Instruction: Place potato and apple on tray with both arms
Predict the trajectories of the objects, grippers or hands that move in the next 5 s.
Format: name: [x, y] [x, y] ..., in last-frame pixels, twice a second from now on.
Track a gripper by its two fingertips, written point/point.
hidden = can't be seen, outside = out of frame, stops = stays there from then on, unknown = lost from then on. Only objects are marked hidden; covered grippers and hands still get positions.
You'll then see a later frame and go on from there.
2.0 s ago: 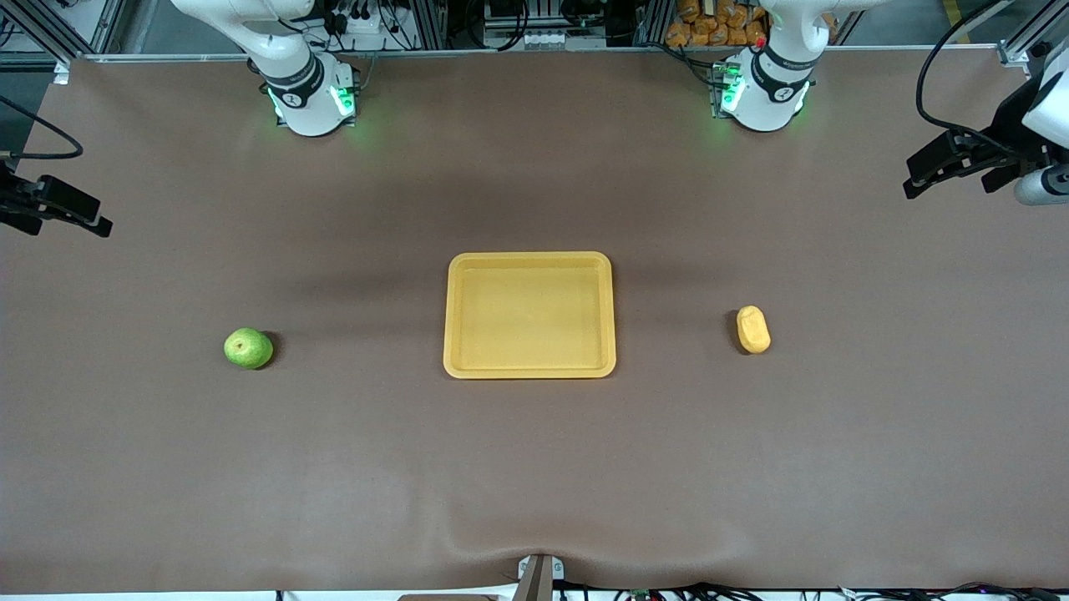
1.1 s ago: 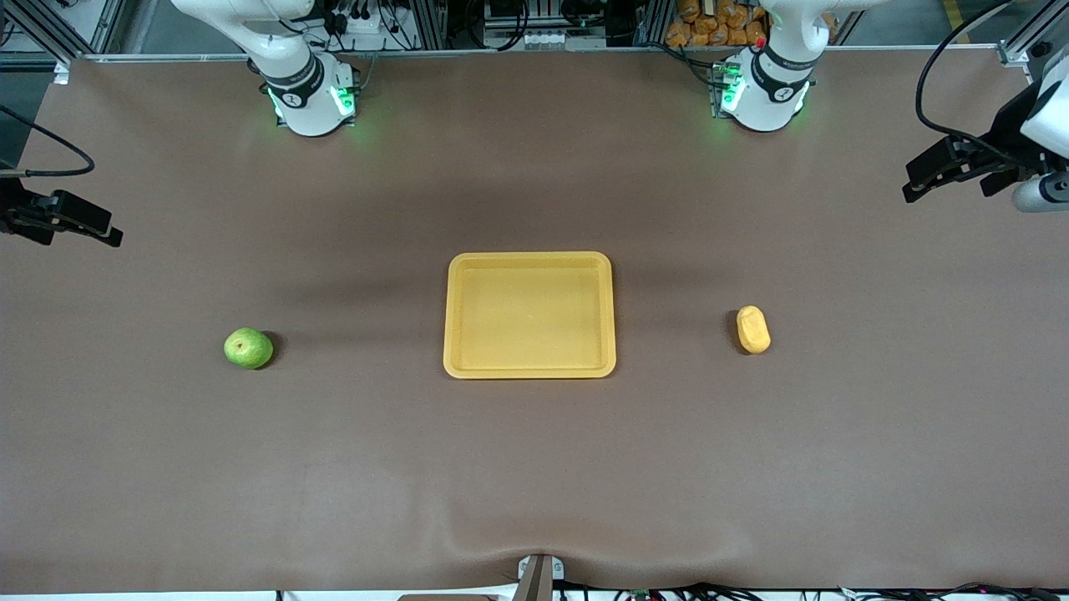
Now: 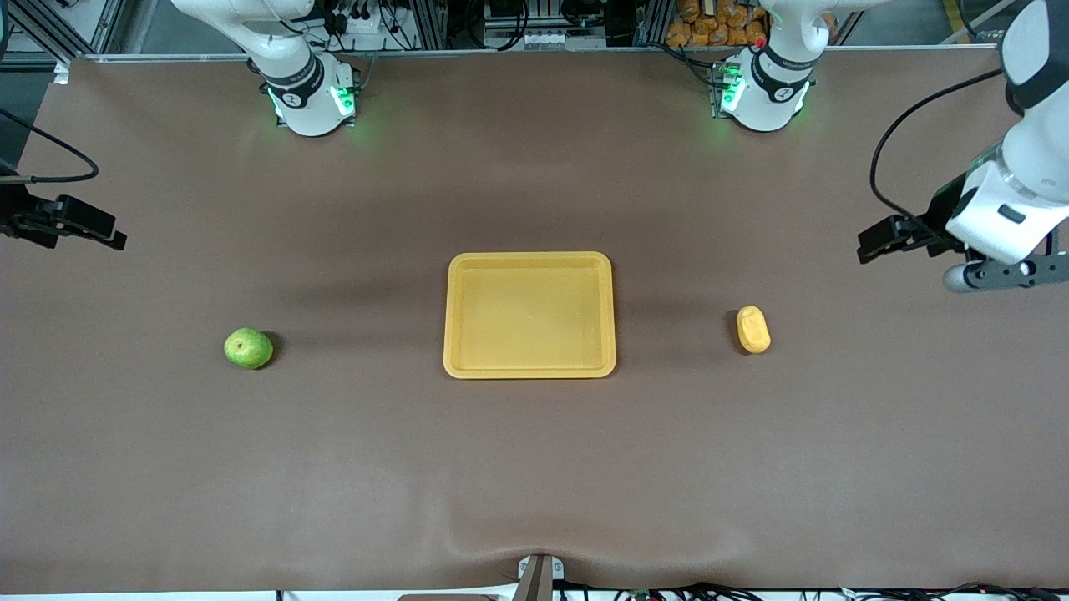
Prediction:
robot's left gripper: [869, 261]/[934, 253] [845, 307]/[904, 300] [819, 332]/[874, 325] [796, 335]/[847, 326] [770, 338]/[818, 331] [751, 335]/[796, 327] [742, 335]/[785, 327] [740, 336]/[780, 328] [746, 335]/[770, 331] stops
robot's right gripper: [59, 242]/[122, 243] [89, 260]/[150, 260] [164, 306]/[221, 301] [181, 334]/[236, 330] [172, 356]/[226, 353] [192, 350]/[241, 347] [193, 347]/[240, 339] [194, 346]/[240, 333] [206, 349]/[251, 331] [216, 354]/[258, 333] [233, 354]/[268, 336]

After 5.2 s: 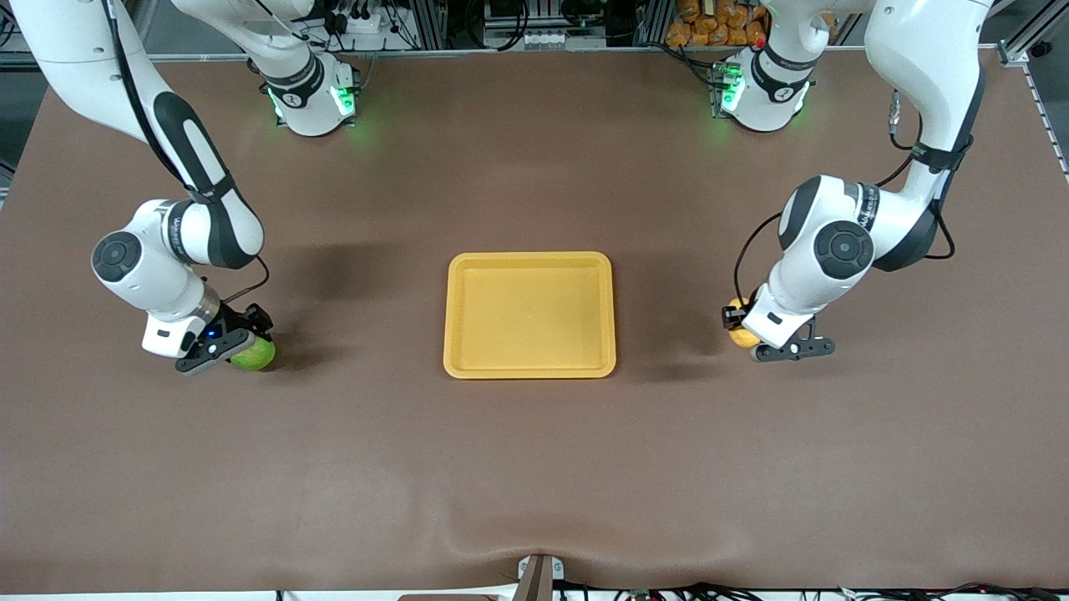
green apple: [251, 351] [234, 352] [241, 349] [276, 337] [347, 317] [371, 321] [424, 316] [458, 315] [470, 315] stops
yellow potato: [743, 324] [700, 321] [651, 319] hidden hidden hidden hidden hidden [588, 314] stops
robot's left gripper: [735, 328]/[760, 325] [691, 324]/[716, 322] [645, 328]/[670, 327] [597, 324]/[622, 324] [585, 319]/[609, 321] [584, 319]/[607, 320] [573, 319]/[610, 319] [586, 343]/[634, 341] [666, 339]/[723, 341] [793, 317]/[858, 312] [884, 275]/[958, 270]
robot's right gripper: [229, 357]/[265, 339] [210, 359]/[248, 337] [218, 355]/[256, 333] [253, 346]/[288, 321] [329, 329]/[357, 300] [355, 337]/[375, 301] [413, 334]/[425, 295] [457, 333]/[464, 297] [464, 329]/[470, 293] [465, 337]/[472, 296] [461, 331]/[468, 288]

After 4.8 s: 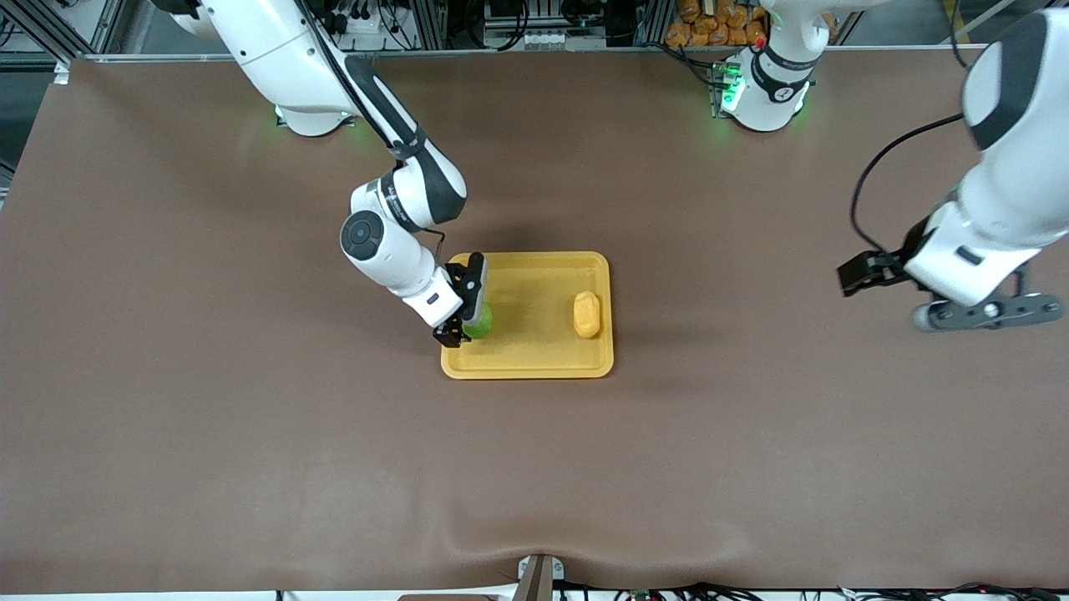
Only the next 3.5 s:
robot's left gripper: [853, 294]/[922, 288] [902, 257]/[979, 253] [920, 249]/[999, 247] [929, 229]/[1011, 225] [921, 209]/[1001, 206] [907, 208]/[984, 202] [907, 205]/[982, 199] [901, 203]/[975, 199]
robot's right gripper: [467, 337]/[474, 296] [420, 335]/[431, 289] [301, 347]/[325, 302] [225, 316]/[270, 287] [140, 262]/[195, 252] [77, 212]/[138, 212] [74, 198]/[134, 203] [59, 195]/[120, 201]

